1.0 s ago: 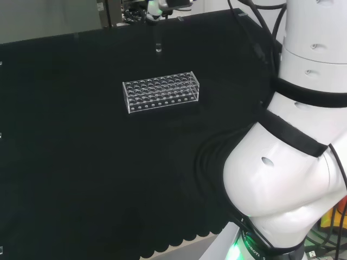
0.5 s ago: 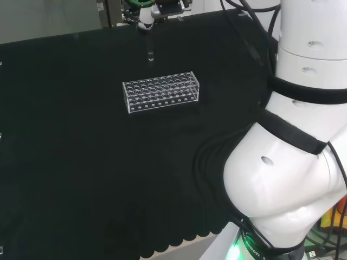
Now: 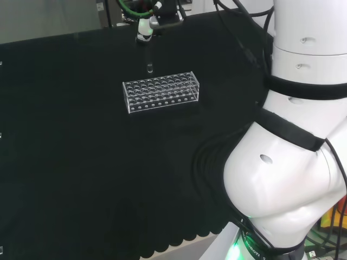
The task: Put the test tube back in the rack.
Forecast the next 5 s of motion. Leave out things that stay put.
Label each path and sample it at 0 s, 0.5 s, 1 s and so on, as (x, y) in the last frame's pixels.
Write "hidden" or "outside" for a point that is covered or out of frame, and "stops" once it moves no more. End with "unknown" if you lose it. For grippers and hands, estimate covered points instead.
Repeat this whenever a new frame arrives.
clear glass test tube: (148, 54) (147, 61) (149, 66) (149, 69) (150, 70) (151, 70) (152, 69) (153, 70) (153, 71) (152, 73) (152, 76)
robot's hand: (143, 39) (140, 49) (143, 53) (144, 58) (144, 58) (145, 58) (146, 58) (148, 62) (148, 62) (148, 64) (147, 66)

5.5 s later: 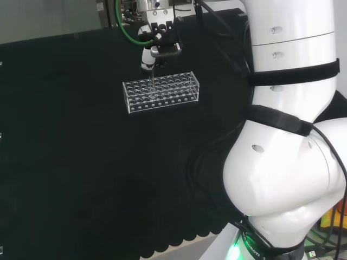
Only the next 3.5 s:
clear glass test tube: (152, 79) (152, 82) (152, 86) (152, 88) (150, 88) stops
robot's hand: (146, 69) (147, 71) (147, 76) (146, 79) (146, 77) (140, 70) (136, 47) (133, 17)

